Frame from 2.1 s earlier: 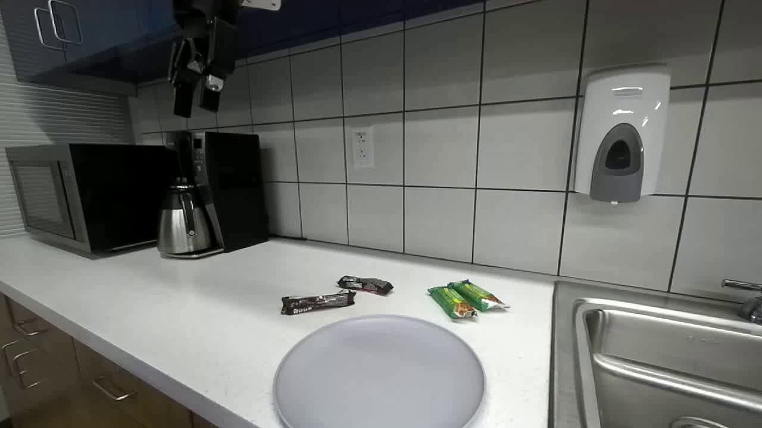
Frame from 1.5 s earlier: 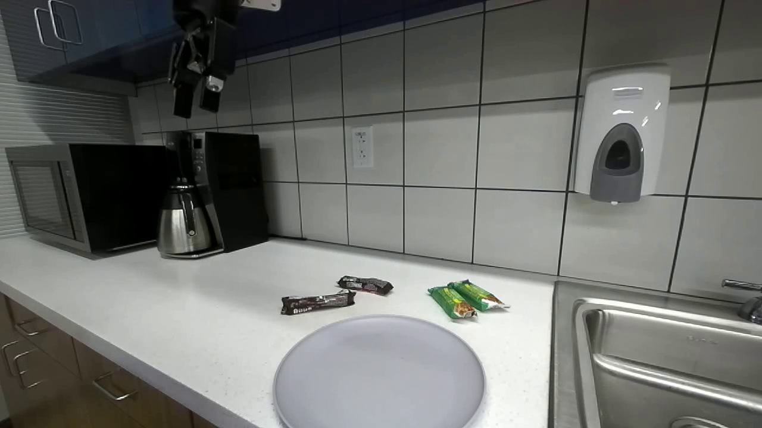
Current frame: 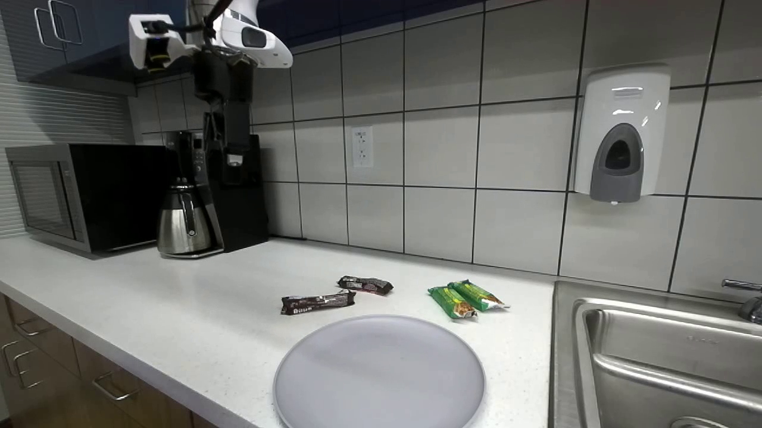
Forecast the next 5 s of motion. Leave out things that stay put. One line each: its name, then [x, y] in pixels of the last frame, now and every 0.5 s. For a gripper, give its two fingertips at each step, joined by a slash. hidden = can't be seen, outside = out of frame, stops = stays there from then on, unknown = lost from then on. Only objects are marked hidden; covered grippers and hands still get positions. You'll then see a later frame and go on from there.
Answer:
gripper: [237, 182]/[218, 180] [251, 201]/[238, 194] [264, 223]/[254, 213] [280, 237]/[271, 228] [299, 250]/[289, 240] [309, 263]/[299, 252] [316, 275]/[307, 263] [323, 286]/[315, 273] [328, 299]/[321, 284] [327, 307]/[320, 293] [326, 312]/[322, 302]

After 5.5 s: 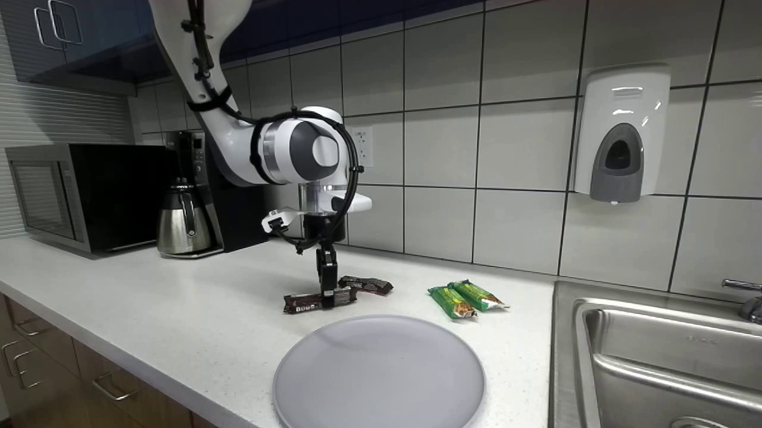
brown wrapped candy bar: [320, 301] [321, 279] [316, 275] [319, 285] [335, 299] [349, 321] [355, 347] [363, 372] [371, 394] [379, 415] [379, 415]
gripper: [328, 307]/[326, 302] [331, 282]/[329, 278] [322, 279]/[321, 275] [327, 291]/[327, 286] [344, 307]/[344, 301] [358, 332]/[358, 325] [362, 360]/[363, 351] [374, 390]/[376, 379] [382, 417]/[384, 405] [385, 422]/[389, 395] [397, 406]/[402, 357]

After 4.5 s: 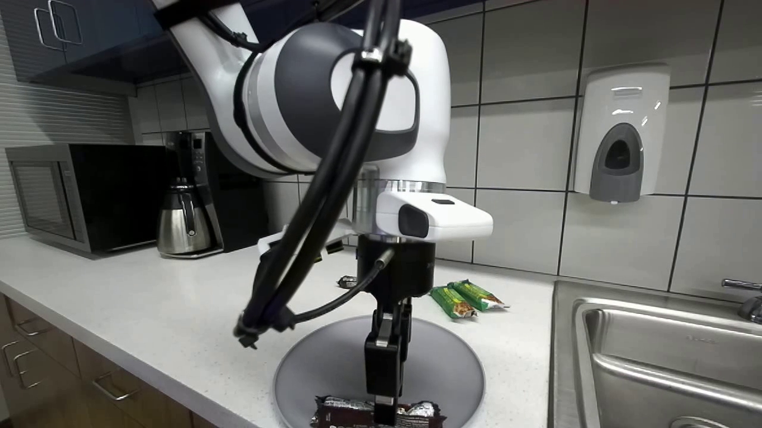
gripper: [385, 422]/[389, 396] [396, 409]/[401, 360] [401, 367]/[400, 328] [375, 330]/[374, 300] [351, 305]/[353, 282] [339, 287]/[344, 267] [321, 279]/[332, 262] [322, 274]/[335, 258] [335, 280]/[349, 264] [346, 283]/[359, 268] [352, 285]/[365, 271]

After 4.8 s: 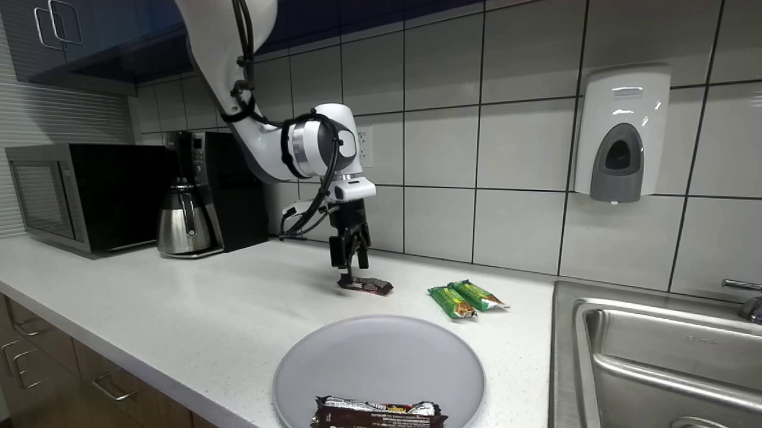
brown wrapped candy bar: [366, 285] [366, 285] [366, 285] [367, 282] [368, 274] [361, 270] [351, 279] [357, 299] [364, 321] [371, 340] [374, 354]
gripper: [350, 284]/[363, 269] [355, 286]/[368, 273] [361, 290]/[370, 280] [366, 287]/[369, 284] [368, 280]/[371, 277] [362, 273]/[364, 271] [351, 283]/[353, 280] [350, 299]/[351, 296] [354, 321]/[355, 317] [375, 348]/[377, 342] [381, 367]/[382, 360]

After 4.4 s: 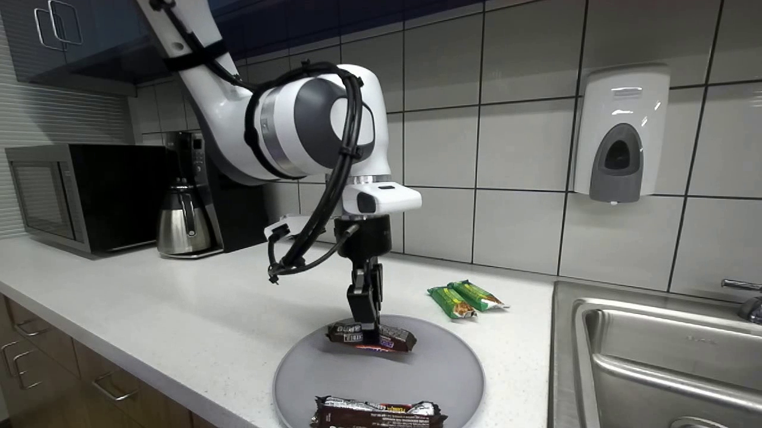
brown wrapped candy bar: [370, 338] [373, 352] [376, 366] [378, 377] [375, 384] stops
gripper: [371, 343]/[372, 338] [381, 363]/[382, 357] [379, 376]/[381, 369] [377, 386]/[379, 378] [373, 388]/[381, 359] [380, 367]/[388, 329] [397, 339]/[398, 306] [408, 321]/[401, 295] [432, 317]/[420, 294] [457, 315]/[439, 294] [465, 315]/[446, 294]

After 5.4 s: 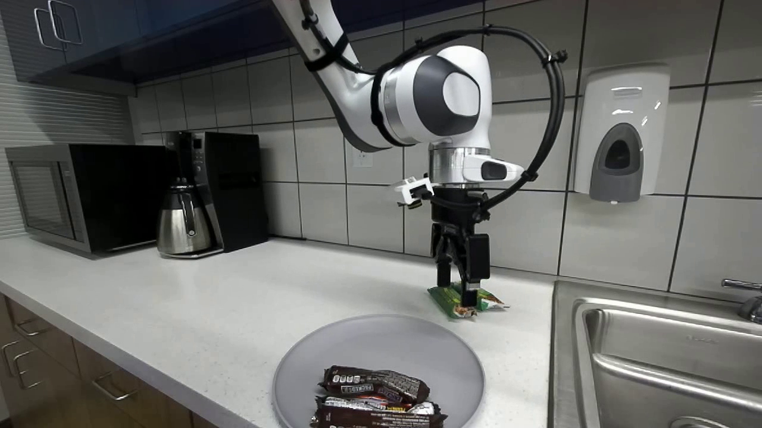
gripper: [470, 307]/[444, 289] [474, 304]/[435, 288] [476, 313]/[426, 301] [481, 309]/[428, 303] [476, 304]/[426, 301] [474, 301]/[425, 300] [472, 300]/[424, 299] [471, 305]/[423, 303] [470, 307]/[426, 305] [459, 311]/[439, 310] [459, 311]/[439, 310]

